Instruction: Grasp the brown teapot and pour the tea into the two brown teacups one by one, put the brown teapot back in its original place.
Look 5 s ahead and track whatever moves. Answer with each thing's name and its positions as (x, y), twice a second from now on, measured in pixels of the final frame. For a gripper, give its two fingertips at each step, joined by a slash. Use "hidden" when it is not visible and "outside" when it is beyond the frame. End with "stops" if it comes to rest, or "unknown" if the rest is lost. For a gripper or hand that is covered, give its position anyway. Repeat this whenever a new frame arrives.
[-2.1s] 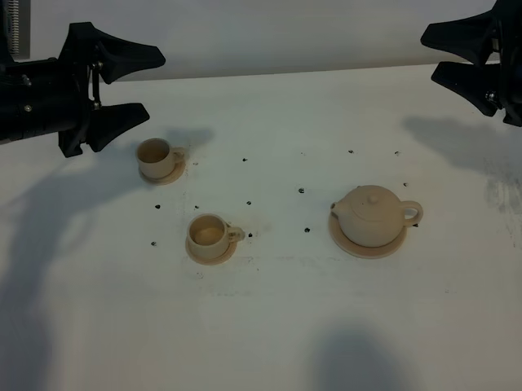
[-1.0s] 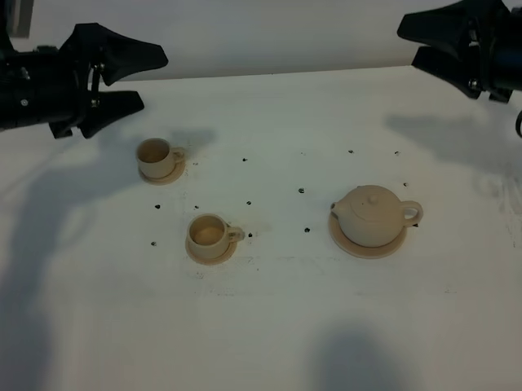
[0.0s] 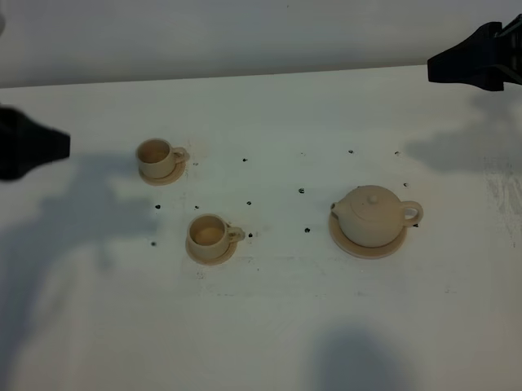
right gripper: (429, 70)/(444, 72) (436, 81)/(450, 82) (438, 79)/(452, 80) (439, 83)/(453, 84) (444, 96)/(460, 97) (452, 108)/(476, 112) (456, 121)/(479, 124) (458, 114)/(476, 118) (445, 130)/(476, 127) (433, 162)/(475, 154) (425, 183)/(467, 174)

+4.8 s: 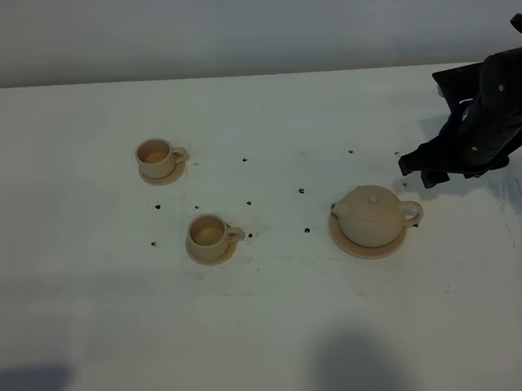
brown teapot: (374, 216) (374, 216) (374, 217) (375, 218) (377, 220) (380, 223) stops
large brown saucer: (368, 227) (368, 227) (369, 228) (370, 229) (372, 231) (376, 232) stops
right gripper: (429, 183)/(471, 174) (419, 183)/(462, 174) (418, 193)/(459, 184) (417, 204)/(457, 194) (418, 216)/(456, 206) (422, 231)/(458, 220) (421, 242)/(457, 229) (423, 243)/(458, 229) (450, 231)/(489, 214) (419, 239)/(456, 221) (396, 246)/(432, 229)

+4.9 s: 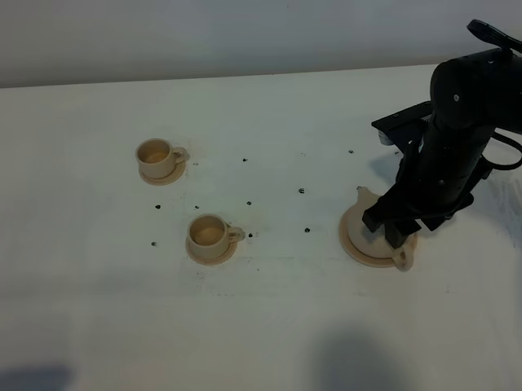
brown teapot: (381, 226) (381, 226) (381, 226) (382, 226) (382, 226) (387, 222) (354, 204) (311, 194) (286, 204) (279, 208) (259, 214)
right gripper: (396, 244)/(431, 227) (396, 250)/(433, 233) (394, 255)/(430, 239) (404, 253)/(417, 246) (408, 249)/(419, 243) (416, 244)/(426, 238) (387, 225)/(399, 219) (347, 214)/(357, 209) (322, 222)/(331, 217) (316, 223)/(324, 219) (299, 230)/(307, 226)

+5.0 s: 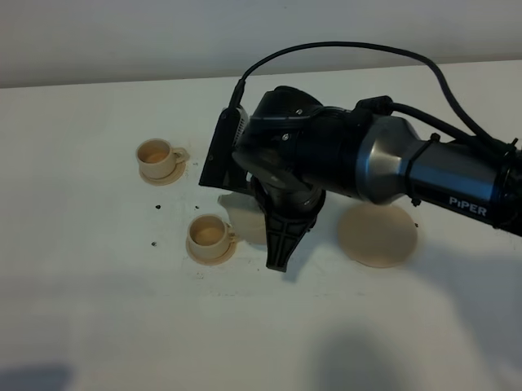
brown teapot: (259, 214) (255, 210) (254, 206) (252, 201) hidden hidden hidden (249, 204) (249, 201) (248, 198) (247, 196)
right gripper: (299, 231)/(308, 226) (297, 222)/(304, 217) (294, 214)/(300, 209) (291, 207)/(296, 201) (288, 209)/(292, 203) (286, 205)/(289, 198) (283, 203)/(286, 196) (281, 199)/(282, 192) (280, 193)/(280, 186) (279, 189)/(278, 182) (279, 187)/(276, 180)

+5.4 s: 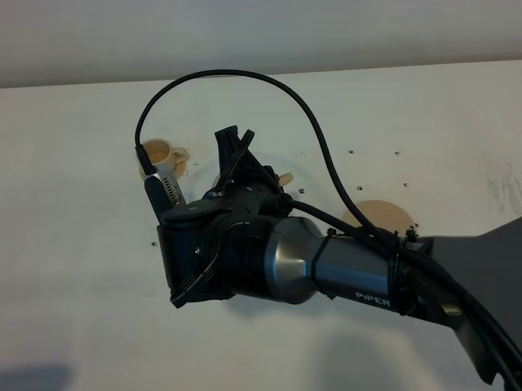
brown teapot: (246, 195) (246, 191) (244, 190) (244, 190) (243, 189) (244, 192) (253, 189) (253, 202) (250, 230) (247, 260) (246, 257)
right gripper: (278, 186)/(275, 178) (277, 180)/(274, 172) (276, 179)/(273, 171) (275, 178)/(272, 171) (275, 177)/(272, 170) (277, 184)/(274, 176) (288, 190)/(289, 183) (294, 211)/(299, 205) (290, 246)/(297, 241) (284, 283)/(292, 278) (283, 279)/(292, 274)

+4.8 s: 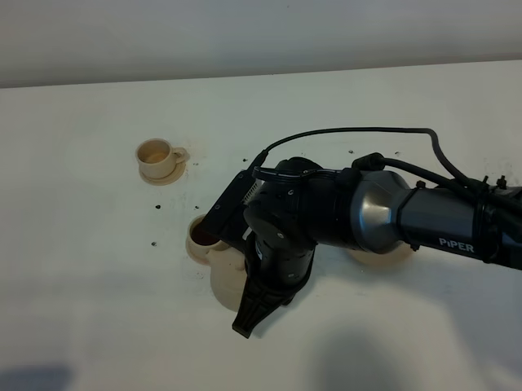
brown teapot: (245, 279) (249, 224) (254, 169) (238, 130) (217, 122) (211, 125) (204, 129) (194, 120) (183, 100) (181, 100) (181, 96)
right gripper: (281, 305)/(290, 300) (287, 241)/(296, 236) (294, 178)/(303, 173) (280, 141)/(288, 136) (259, 129)/(268, 124) (251, 131)/(259, 126) (244, 133)/(251, 128) (232, 121)/(238, 115) (220, 97)/(223, 90) (216, 92)/(218, 86) (214, 85)/(215, 78)

